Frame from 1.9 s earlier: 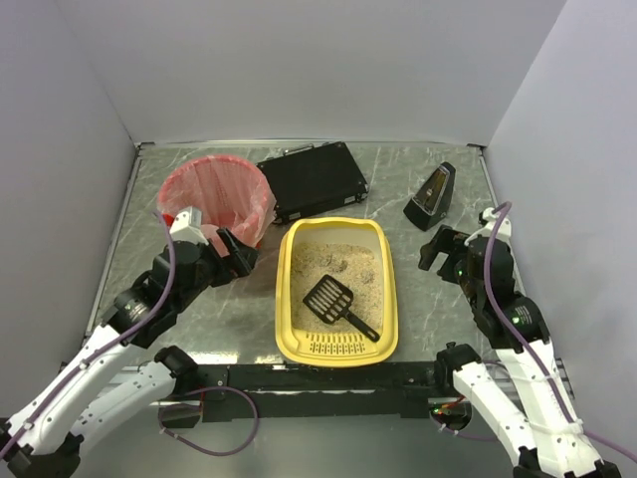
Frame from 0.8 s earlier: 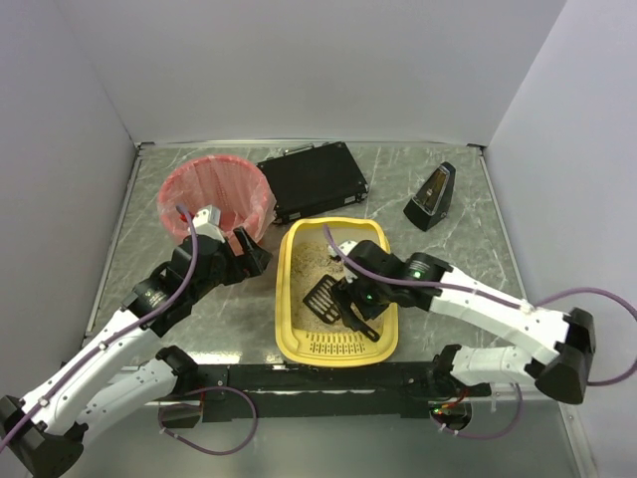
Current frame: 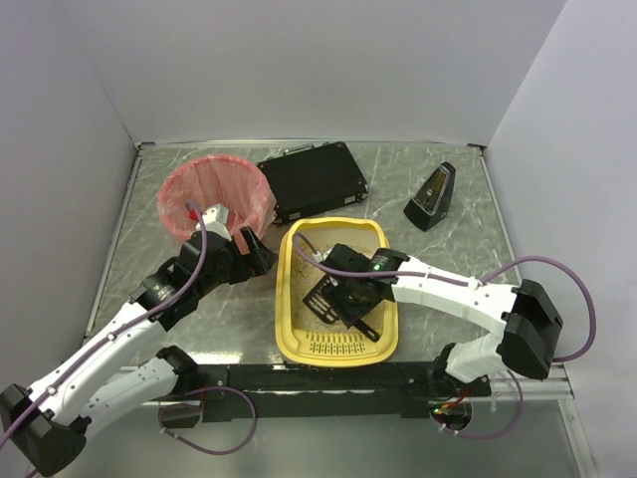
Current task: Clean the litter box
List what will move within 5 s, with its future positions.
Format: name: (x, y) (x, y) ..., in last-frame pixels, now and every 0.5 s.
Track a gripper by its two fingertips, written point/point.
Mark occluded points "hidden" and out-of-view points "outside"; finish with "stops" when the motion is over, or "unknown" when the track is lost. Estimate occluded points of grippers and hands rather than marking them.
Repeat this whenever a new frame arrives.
black slotted litter scoop: (336, 305) (336, 304) (339, 290) (346, 260) (348, 266) (349, 273) (349, 284) (342, 319) (334, 318) (328, 316) (323, 309)
robot's left gripper: (246, 264)/(276, 255) (249, 264)/(278, 255) (254, 265)/(283, 258) (258, 267)/(286, 259) (253, 274)/(282, 266) (248, 283)/(278, 274) (250, 285)/(279, 276) (257, 277)/(285, 268) (264, 277)/(291, 267) (267, 274)/(293, 264) (266, 267)/(292, 256)
robot's right gripper: (346, 323)/(363, 308) (351, 324)/(359, 318) (355, 312)/(361, 305) (379, 271)/(383, 263) (381, 281)/(382, 273) (379, 285)/(380, 277) (381, 294)/(380, 286) (371, 314)/(370, 305) (359, 322)/(360, 313) (350, 326)/(351, 318) (342, 318)/(345, 311)

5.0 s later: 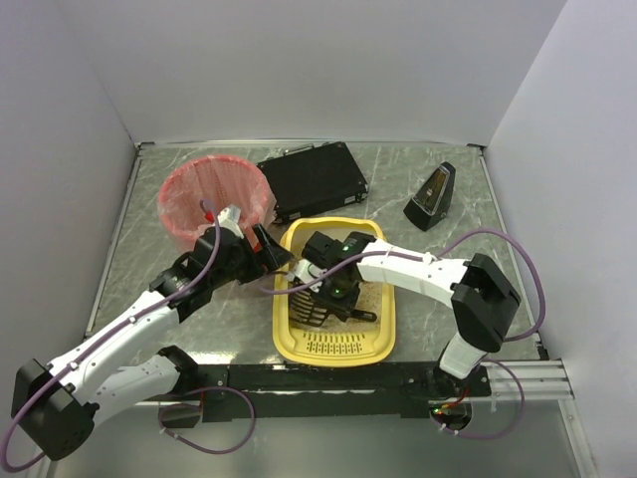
black slotted litter scoop: (322, 310) (330, 296) (344, 276) (343, 267) (348, 270) (349, 269) (348, 265) (350, 260) (351, 258) (354, 257) (371, 243)
robot's left gripper: (266, 267)/(292, 256) (267, 262)/(292, 249) (268, 269)/(294, 259) (292, 257)/(318, 250) (311, 259)/(328, 257) (330, 259)/(332, 259) (325, 251)/(326, 251) (331, 247)/(332, 247) (330, 247)/(331, 247) (326, 251)/(335, 247) (291, 252)/(316, 246)
robot's right gripper: (342, 318)/(345, 311) (352, 311)/(356, 304) (364, 293)/(369, 286) (358, 289)/(363, 282) (362, 297)/(367, 290) (361, 298)/(373, 285) (369, 291)/(399, 285) (375, 285)/(393, 298) (371, 273)/(376, 280) (378, 271)/(379, 272) (399, 250)/(402, 251)

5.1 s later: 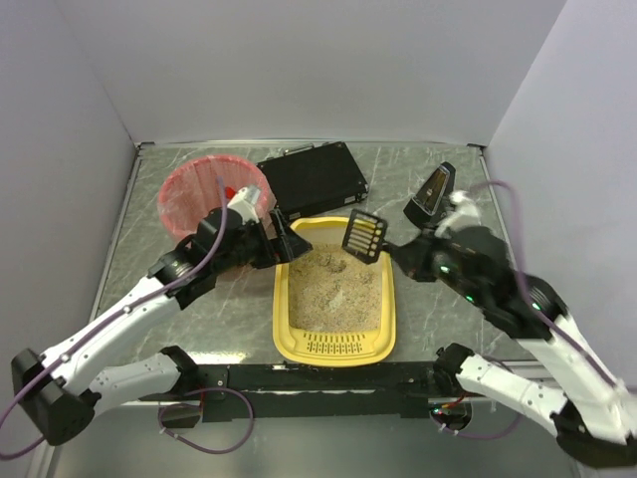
black slotted litter scoop: (374, 241) (368, 262) (365, 272) (355, 273) (342, 267) (331, 261) (333, 263) (335, 265) (341, 263) (346, 257) (348, 260)
robot's left gripper: (284, 252)/(311, 246) (259, 266)/(288, 256) (264, 265)/(294, 256) (268, 266)/(298, 257) (269, 269)/(299, 260) (274, 270)/(304, 261) (275, 269)/(304, 259) (272, 269)/(302, 257) (269, 269)/(298, 256) (274, 256)/(302, 243) (273, 255)/(301, 242)
robot's right gripper: (391, 251)/(395, 251) (364, 264)/(368, 265) (365, 265)/(369, 266) (361, 267)/(365, 268) (350, 263)/(353, 265) (335, 263)/(338, 264) (335, 266)/(337, 268) (346, 272)/(348, 274) (355, 276)/(357, 278) (365, 273)/(366, 275) (365, 278)/(366, 280)

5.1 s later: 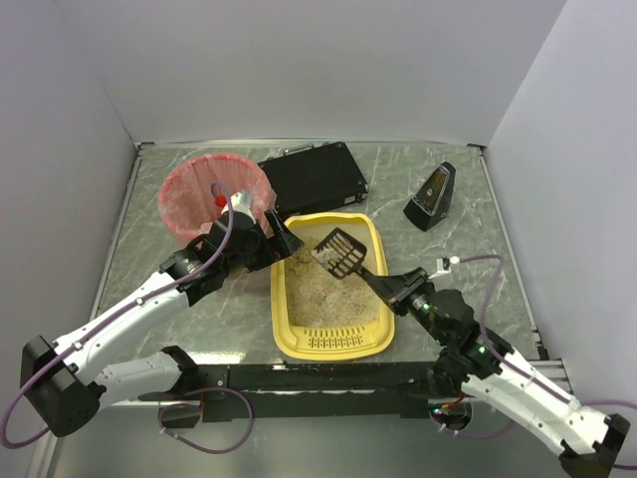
black slotted litter scoop: (348, 261) (350, 253) (346, 256) (346, 255) (348, 257) (353, 242) (306, 188) (239, 159) hidden (329, 154) (347, 271)
robot's left gripper: (273, 255)/(301, 242) (274, 254)/(302, 242) (274, 257)/(301, 245) (272, 259)/(300, 247) (271, 260)/(299, 248) (252, 272)/(281, 259) (240, 275)/(268, 260) (241, 282)/(269, 267) (241, 281)/(269, 266) (256, 277)/(284, 264) (266, 271)/(294, 259)
robot's right gripper: (368, 278)/(369, 279) (369, 274)/(369, 276) (366, 275)/(367, 277) (367, 273)/(367, 275) (370, 273)/(371, 275) (374, 262)/(376, 264) (329, 202)/(331, 204) (243, 175)/(247, 174) (238, 189)/(241, 186) (362, 176)/(366, 176) (359, 272)/(362, 274)

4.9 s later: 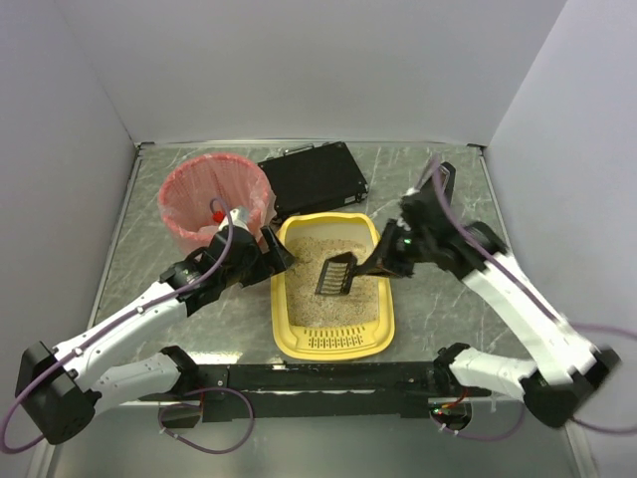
black slotted litter scoop: (347, 271) (343, 275) (325, 268) (315, 263) (314, 259) (312, 255) (310, 252) (309, 252) (311, 258) (317, 260) (331, 261)
robot's right gripper: (364, 268)/(367, 270) (352, 270)/(356, 272) (330, 265)/(333, 268) (325, 262)/(327, 265) (328, 256)/(330, 259) (329, 249)/(332, 252) (325, 243)/(327, 245) (324, 245)/(326, 247) (327, 252)/(330, 254) (341, 253)/(343, 255) (355, 257)/(356, 259)

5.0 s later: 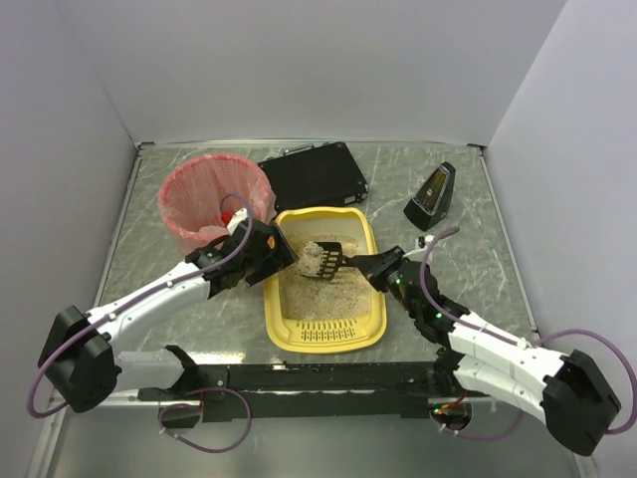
black slotted litter scoop: (331, 261) (335, 260) (338, 260) (338, 260) (338, 260) (339, 260) (340, 263) (342, 261) (344, 261) (344, 260) (345, 255)
robot's left gripper: (268, 273)/(297, 257) (273, 243)/(301, 226) (265, 263)/(299, 254) (248, 268)/(282, 258) (246, 267)/(280, 257) (250, 262)/(282, 259) (246, 261)/(276, 261) (253, 257)/(278, 259) (261, 260)/(271, 261) (265, 256)/(274, 258) (264, 251)/(286, 254)
robot's right gripper: (356, 257)/(357, 259) (361, 254)/(363, 256) (366, 257)/(368, 259) (365, 259)/(366, 261) (366, 257)/(367, 259) (367, 259)/(368, 261) (367, 260)/(369, 261) (370, 260)/(371, 261) (370, 260)/(372, 262) (372, 259)/(373, 261) (376, 258)/(377, 259)

